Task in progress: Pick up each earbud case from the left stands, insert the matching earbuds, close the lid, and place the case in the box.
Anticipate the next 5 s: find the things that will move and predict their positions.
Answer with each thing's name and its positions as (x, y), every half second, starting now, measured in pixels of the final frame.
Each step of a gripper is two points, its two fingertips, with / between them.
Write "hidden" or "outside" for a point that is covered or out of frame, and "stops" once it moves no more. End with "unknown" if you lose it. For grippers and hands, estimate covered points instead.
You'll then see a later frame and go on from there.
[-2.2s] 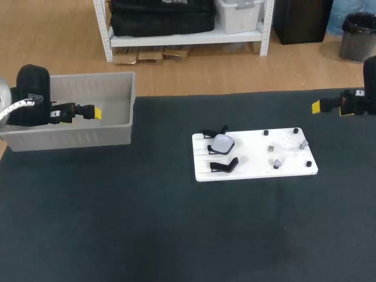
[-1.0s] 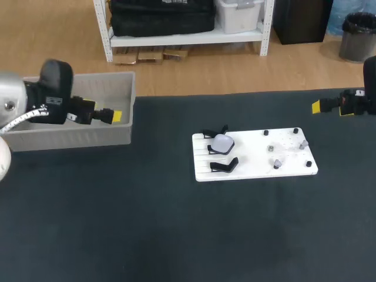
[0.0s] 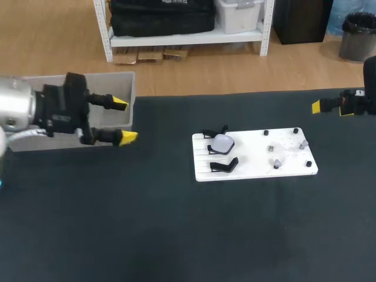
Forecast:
lavender earbud case: (223, 143) (223, 143) (223, 143) (223, 143) (223, 143) (223, 143) (223, 143) (222, 142) (219, 135) (217, 131) (221, 126)
robot's left gripper: (127, 107)/(134, 134) (162, 123)/(172, 149) (190, 125)/(198, 150) (202, 128)/(208, 154) (211, 132)/(216, 151) (216, 139)/(220, 153) (220, 141)/(223, 151) (221, 144)/(223, 149) (217, 135)/(219, 141) (216, 134)/(218, 140) (218, 128)/(220, 134)
robot's right gripper: (315, 111)/(340, 113) (315, 111)/(340, 113) (315, 111)/(340, 113) (315, 111)/(340, 113) (315, 111)/(340, 113) (315, 111)/(340, 113) (315, 111)/(340, 113) (315, 111)/(340, 113) (315, 111)/(340, 113) (278, 120)/(303, 119) (248, 135)/(273, 132)

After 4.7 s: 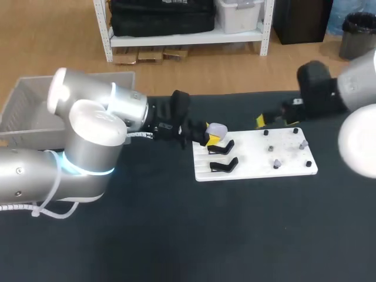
lavender earbud case: (217, 132) (223, 123) (225, 124) (226, 125) (227, 115) (232, 103) (236, 99) stops
robot's left gripper: (216, 134)/(218, 140) (223, 124)/(224, 131) (229, 124)/(230, 131) (228, 129)/(229, 136) (228, 120)/(229, 127) (235, 105)/(236, 112) (239, 102)/(241, 108) stops
robot's right gripper: (260, 125)/(285, 124) (242, 136)/(268, 131) (234, 135)/(260, 131) (235, 132)/(261, 127) (260, 128)/(287, 122) (291, 140)/(322, 131) (294, 150)/(325, 141) (296, 150)/(313, 144) (298, 149)/(312, 145) (302, 149)/(311, 146) (304, 145)/(309, 143)

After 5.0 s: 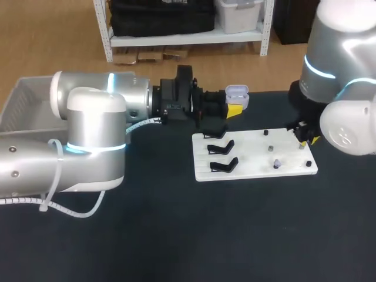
lavender earbud: (307, 141) (296, 132) (288, 122) (281, 111) (272, 99) (260, 96) (249, 94) (239, 90) (239, 90) stops
robot's right gripper: (304, 145)/(309, 143) (293, 137)/(299, 135) (279, 121)/(286, 118) (278, 118)/(285, 116) (269, 104)/(277, 104) (262, 101)/(269, 103) (248, 97)/(255, 100) (238, 90)/(245, 92) (238, 93)/(245, 95) stops

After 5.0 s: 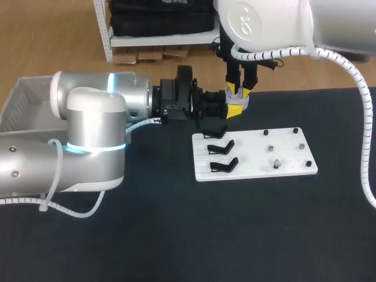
robot's right gripper: (240, 95)/(246, 98) (239, 98)/(246, 101) (235, 93)/(250, 99) (241, 103)/(275, 117) (264, 126)/(303, 144) (270, 127)/(308, 148) (272, 155)/(308, 171) (265, 165)/(295, 179) (267, 166)/(286, 174) (269, 167)/(283, 172) (272, 165)/(284, 169)

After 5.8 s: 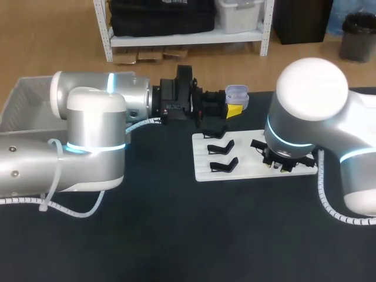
lavender earbud: (277, 163) (277, 163) (277, 163) (278, 152) (280, 137) (271, 117) (247, 89) (239, 89) (235, 91) stops
robot's right gripper: (273, 167)/(282, 170) (273, 166)/(281, 169) (274, 166)/(283, 169) (275, 167)/(281, 169) (278, 154)/(285, 156) (266, 111)/(273, 111) (243, 91)/(250, 90) (234, 89)/(241, 88) (233, 93)/(239, 92) (230, 95)/(237, 94) (231, 96)/(237, 95)

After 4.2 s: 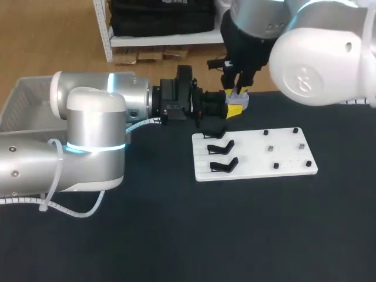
robot's right gripper: (231, 94)/(238, 93) (230, 95)/(237, 94) (232, 97)/(238, 96) (232, 98)/(239, 96) (229, 98)/(241, 95) (227, 86)/(240, 83) (240, 76)/(253, 75) (238, 84)/(252, 82) (239, 83)/(254, 83) (243, 81)/(257, 81) (240, 84)/(255, 85)

